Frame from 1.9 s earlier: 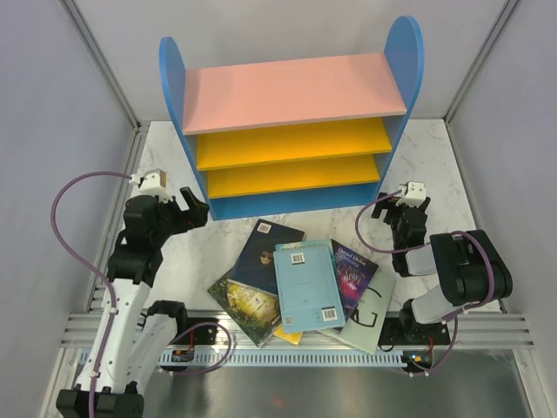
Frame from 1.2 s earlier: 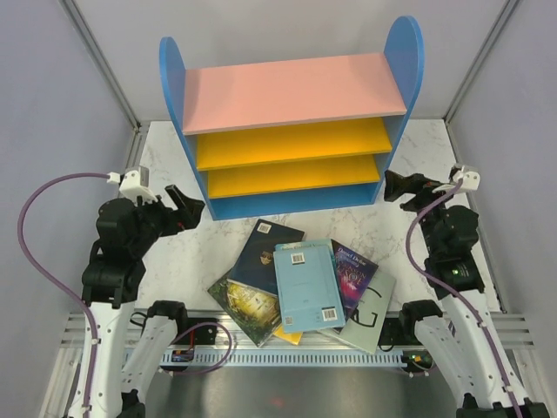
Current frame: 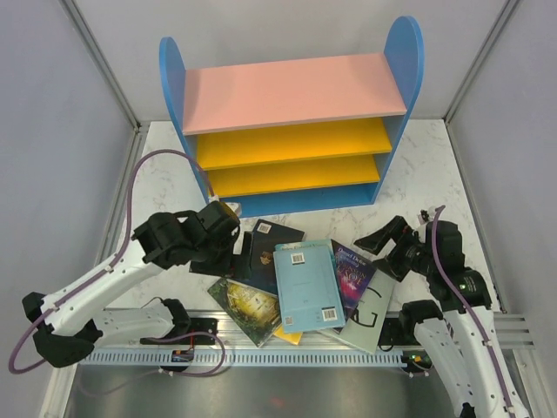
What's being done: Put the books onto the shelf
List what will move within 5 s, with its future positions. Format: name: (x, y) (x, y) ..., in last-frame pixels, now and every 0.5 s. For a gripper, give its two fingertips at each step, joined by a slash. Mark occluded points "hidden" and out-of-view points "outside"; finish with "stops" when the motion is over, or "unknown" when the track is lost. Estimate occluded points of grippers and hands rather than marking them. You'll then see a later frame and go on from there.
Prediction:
light blue book: (309, 289) (309, 289) (309, 289) (309, 289) (307, 289) (291, 287) (276, 285) (270, 277) (264, 262) (264, 249) (264, 235)
robot's left gripper: (217, 273)/(250, 277) (241, 292)/(267, 287) (259, 284)/(283, 280) (259, 288)/(284, 284) (258, 291)/(282, 287) (261, 293)/(283, 287) (258, 290)/(272, 284) (269, 280)/(270, 279) (262, 265)/(262, 264) (257, 246)/(258, 244) (259, 234)/(260, 232)
robot's right gripper: (356, 243)/(372, 261) (358, 246)/(372, 259) (352, 258)/(358, 264) (338, 254)/(344, 258) (328, 265)/(333, 268) (312, 277)/(317, 280) (298, 286)/(301, 288) (293, 286)/(296, 287) (284, 270)/(299, 279) (277, 264)/(289, 274) (284, 244)/(286, 250)

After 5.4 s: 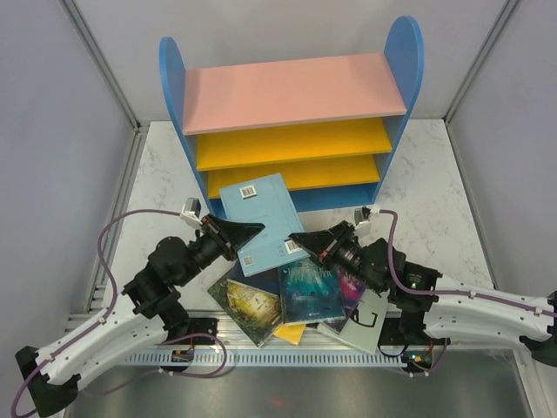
light blue book: (264, 225) (274, 213) (290, 194) (323, 164) (355, 143) (358, 139) (356, 139) (352, 135) (350, 132) (348, 129) (347, 127)
robot's left gripper: (264, 227)/(264, 225) (276, 228)/(276, 225) (280, 213)/(281, 210) (296, 207)/(304, 200) (291, 217)/(303, 206) (281, 229)/(293, 219) (282, 229)/(294, 219) (283, 230)/(295, 219) (277, 232)/(289, 222) (271, 235)/(283, 225) (259, 267)/(279, 261)
robot's right gripper: (291, 236)/(291, 236) (312, 229)/(312, 229) (324, 194)/(324, 194) (365, 161)/(365, 161) (392, 152)/(392, 152) (390, 137)/(386, 159) (386, 147)/(384, 166) (372, 157)/(372, 157) (368, 148)/(368, 148) (371, 141)/(369, 168) (345, 194)/(353, 216)

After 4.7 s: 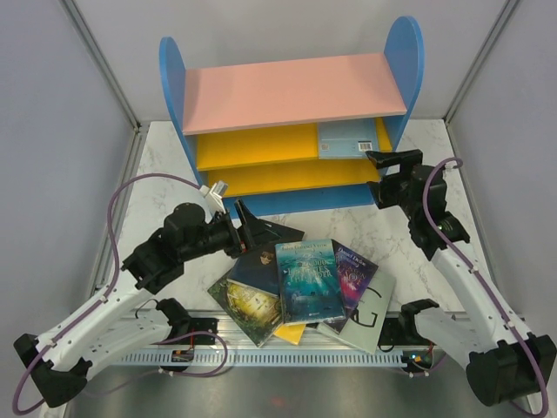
teal ocean cover book: (310, 282) (310, 282) (307, 282) (292, 280) (282, 270) (274, 253) (271, 242) (300, 218) (319, 189) (337, 160) (355, 130)
navy book with gold crest: (266, 258) (270, 254) (273, 250) stops
robot's left gripper: (265, 243)/(280, 234) (255, 287)/(276, 281) (274, 292)/(290, 283) (283, 291)/(290, 285) (274, 272)/(275, 269) (269, 257)/(270, 252) (268, 248)/(267, 243) (263, 249)/(267, 237) (260, 255)/(266, 243) stops
robot's right gripper: (368, 154)/(370, 181) (326, 243)/(341, 261) (321, 255)/(334, 269) (310, 273)/(315, 279) (304, 268)/(317, 282) (290, 265)/(300, 280) (292, 254)/(293, 257) (316, 234)/(318, 238) (308, 215)/(310, 219) (343, 155)/(344, 161) (372, 135)/(370, 141)

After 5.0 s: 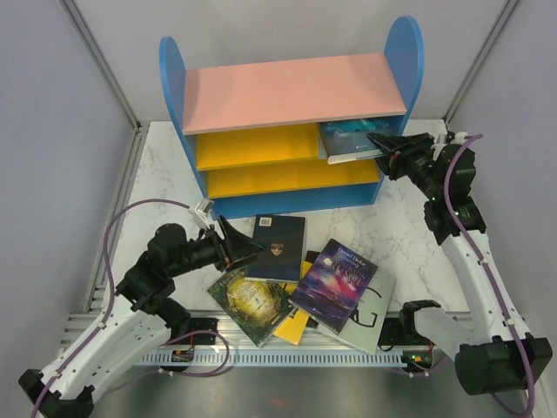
robot's left gripper: (258, 256)/(266, 246) (259, 255)/(270, 245) (263, 252)/(272, 242) (263, 252)/(273, 242) (260, 256)/(272, 247) (260, 257)/(272, 248) (259, 259)/(271, 249) (243, 259)/(262, 250) (235, 256)/(256, 248) (244, 258)/(262, 248) (254, 257)/(268, 247)
robot's right gripper: (371, 135)/(370, 141) (369, 136)/(368, 142) (368, 131)/(367, 137) (363, 127)/(363, 155) (351, 161)/(358, 188) (350, 170)/(352, 178) (347, 165)/(349, 170) (328, 210)/(335, 222) (312, 237)/(324, 250) (290, 237)/(303, 247) (282, 246)/(291, 253)

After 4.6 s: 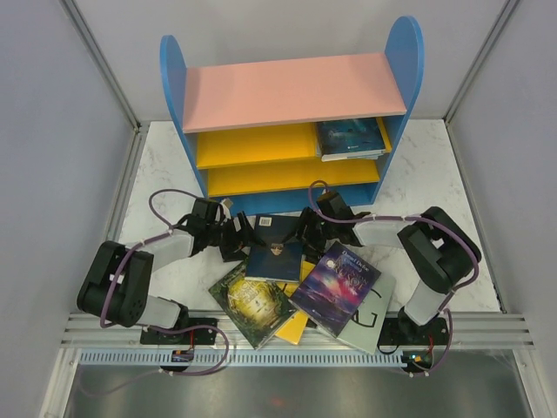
navy book with gold crest: (277, 248) (276, 250) (275, 248) (277, 247) (271, 249) (264, 241) (259, 224) (256, 210) (259, 206) (263, 194) (287, 176)
green and gold forest book: (252, 302) (250, 310) (249, 314) stops
robot's left gripper: (249, 257)/(265, 246) (255, 259)/(268, 249) (258, 255)/(268, 245) (259, 251)/(263, 243) (257, 251)/(259, 246) (257, 244)/(256, 242) (247, 215)/(247, 212) (243, 211)/(243, 207) (248, 213)/(248, 209) (247, 206)/(247, 202) (245, 215)/(249, 201)
robot's right gripper: (285, 242)/(298, 251) (283, 248)/(292, 254) (281, 249)/(286, 253) (280, 252)/(283, 254) (279, 253)/(281, 255) (269, 254)/(273, 260) (259, 248)/(262, 257) (272, 238)/(272, 240) (283, 231)/(284, 233) (291, 203)/(293, 206) (317, 175)/(319, 179)

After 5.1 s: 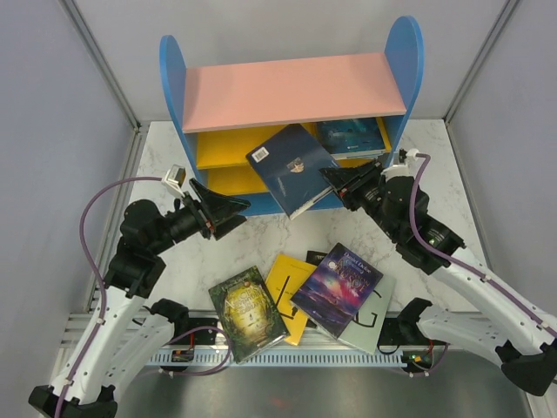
navy book with gold crest: (294, 170) (313, 144) (335, 131) (350, 122) (351, 123) (353, 124) (354, 126) (352, 124) stops
robot's left gripper: (245, 216)/(248, 202) (244, 218)/(248, 205) (241, 224)/(245, 212) (240, 226)/(245, 214) (241, 225)/(246, 214) (242, 224)/(249, 211) (244, 222)/(252, 209) (245, 222)/(253, 208) (245, 221)/(253, 208) (245, 221)/(254, 208) (264, 247)/(280, 235)
robot's right gripper: (323, 169)/(325, 173) (343, 147)/(343, 151) (379, 132)/(378, 136) (372, 131)/(371, 136) (374, 127)/(374, 132) (379, 122)/(378, 149) (368, 134)/(370, 161) (362, 146)/(363, 149) (358, 134)/(360, 149) (361, 136)/(365, 161) (356, 208)/(370, 226)

